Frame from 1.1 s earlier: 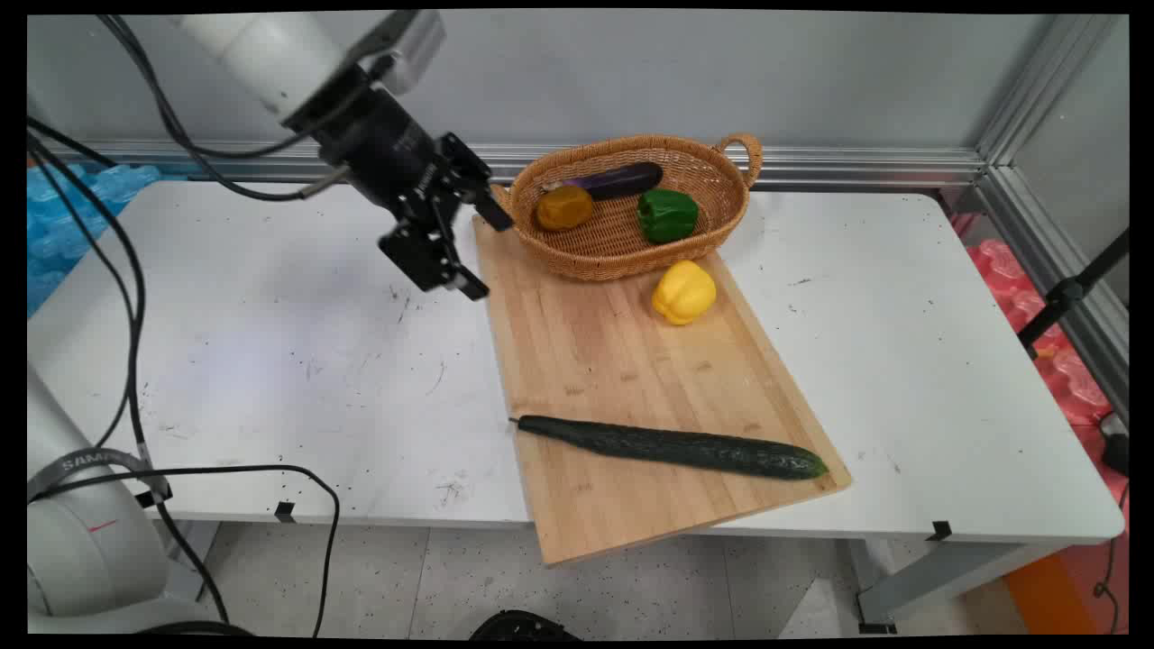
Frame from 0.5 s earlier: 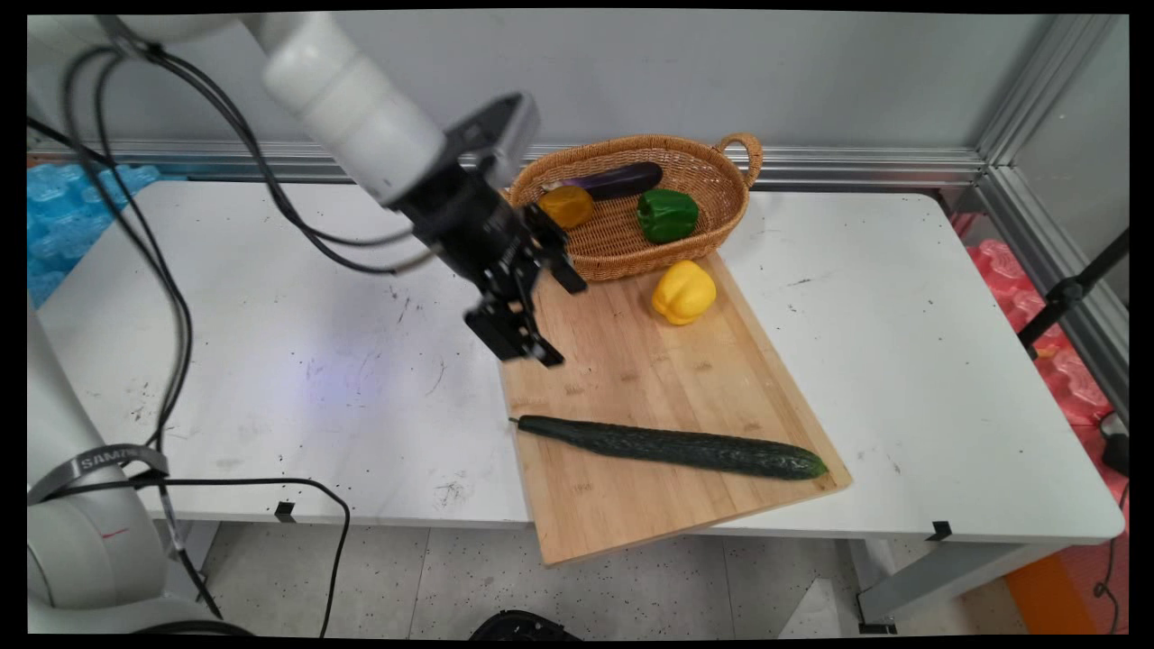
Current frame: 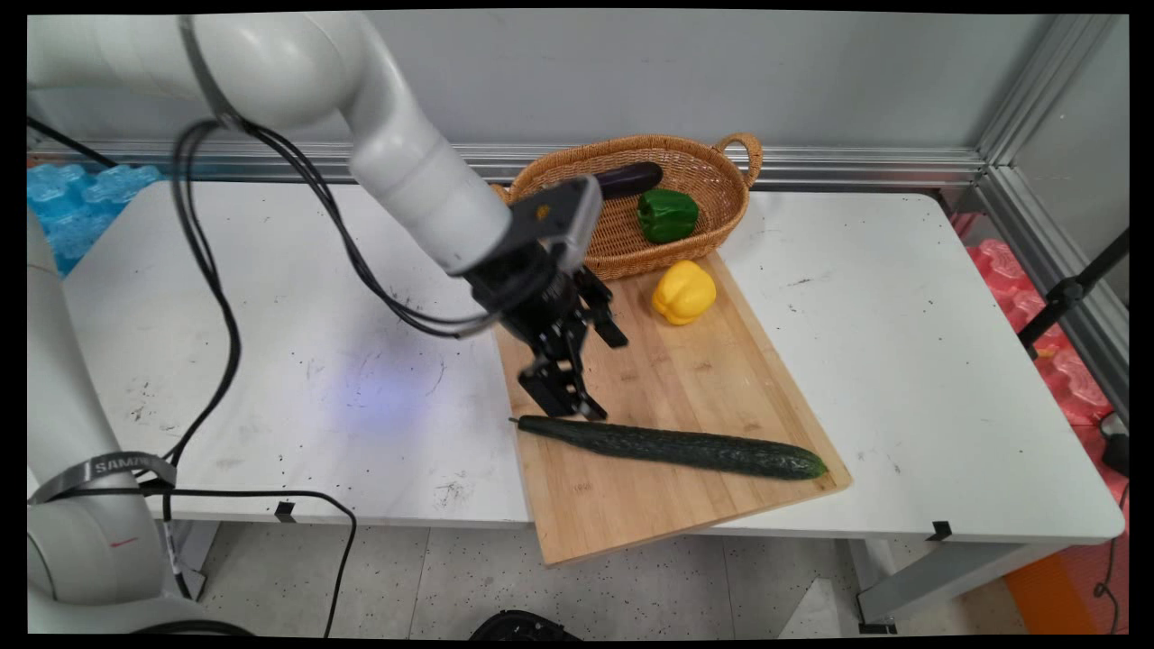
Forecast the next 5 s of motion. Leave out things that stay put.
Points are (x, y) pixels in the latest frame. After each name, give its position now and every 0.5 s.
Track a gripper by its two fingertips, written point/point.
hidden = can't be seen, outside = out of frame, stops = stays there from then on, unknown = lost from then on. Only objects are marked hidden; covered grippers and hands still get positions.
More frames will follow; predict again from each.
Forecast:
long green cucumber: (674, 449) (674, 449) (674, 449) (673, 432) (671, 416) (666, 395) (628, 312) (583, 205) (577, 130) (589, 115) (603, 141)
black two-finger gripper: (599, 416)/(620, 344) (626, 452)/(649, 380) (653, 472)/(667, 402) (652, 453)/(664, 396) (652, 434)/(661, 390) (649, 411)/(656, 379) (612, 330)/(617, 300) (573, 226)/(575, 198) (578, 148)/(573, 125) (595, 132)/(588, 111) (616, 152)/(607, 133)

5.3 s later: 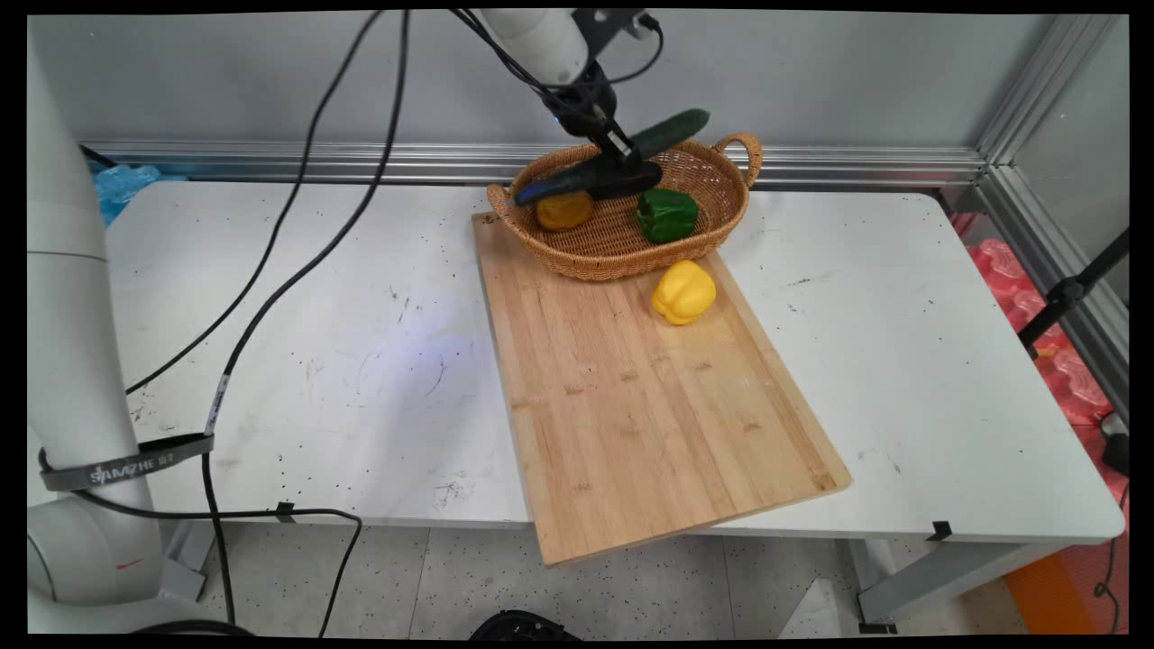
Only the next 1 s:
long green cucumber: (613, 159) (622, 187) (613, 207)
black two-finger gripper: (629, 166)/(620, 148) (642, 193)/(631, 174) (644, 215)/(633, 193)

